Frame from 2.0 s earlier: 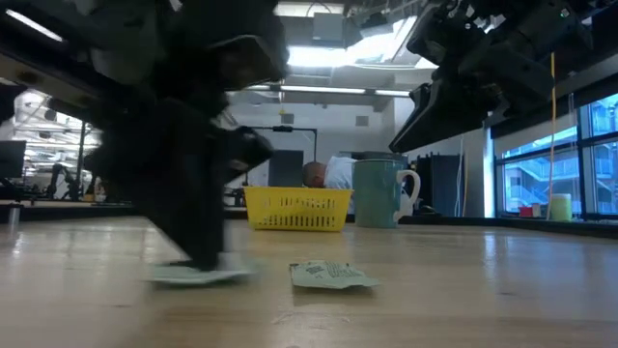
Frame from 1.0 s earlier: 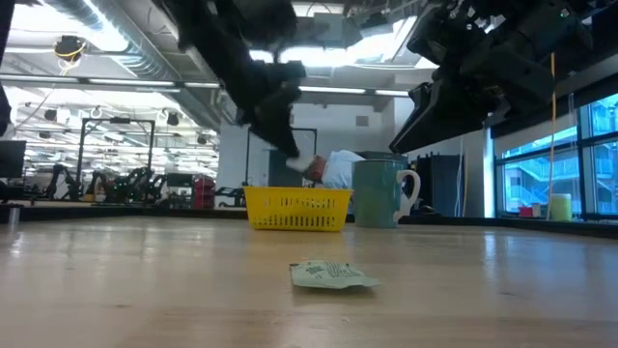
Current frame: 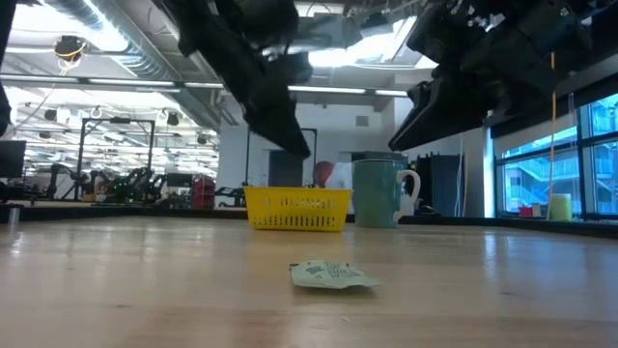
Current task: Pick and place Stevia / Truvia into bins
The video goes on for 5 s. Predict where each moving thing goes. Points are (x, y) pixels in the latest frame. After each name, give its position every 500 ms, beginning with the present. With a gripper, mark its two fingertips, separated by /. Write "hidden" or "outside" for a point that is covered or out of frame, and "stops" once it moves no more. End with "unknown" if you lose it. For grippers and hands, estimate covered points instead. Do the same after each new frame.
pale green sweetener packet: (331, 275) (331, 275) (331, 275) (331, 275) (305, 269) (335, 255) (329, 191) (319, 174) hidden hidden hidden
robot's left gripper: (304, 159)/(306, 158) (270, 143)/(266, 138) (262, 116)/(257, 113) (265, 105)/(261, 103) (267, 103)/(263, 101) (267, 103)/(263, 101) (265, 103)/(262, 100) (257, 100)/(252, 97) (258, 99)/(253, 96) (273, 82)/(269, 81) (303, 62)/(301, 60)
robot's right gripper: (400, 146)/(395, 146) (391, 122)/(380, 124) (357, 180)/(338, 177) (359, 248)/(336, 239) (344, 297)/(335, 291) (339, 278)/(339, 278) (346, 174)/(346, 174) (325, 170)/(325, 170) (327, 183)/(327, 182) (340, 151)/(337, 149) (418, 93)/(411, 97)

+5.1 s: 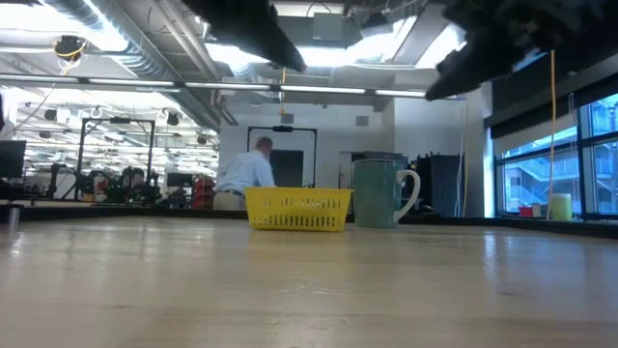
robot's left gripper: (304, 66)/(302, 65) (261, 39)/(259, 34) (207, 79)/(205, 76) (192, 91)/(191, 88) (182, 97)/(181, 94) (172, 94)/(171, 91) stops
robot's right gripper: (434, 92)/(426, 97) (472, 105)/(464, 109) (488, 119)/(481, 124) (496, 103)/(489, 109) (503, 109)/(495, 115) (497, 112)/(491, 117) (492, 74)/(486, 82) (490, 76)/(483, 83) (489, 85)/(483, 90) stops

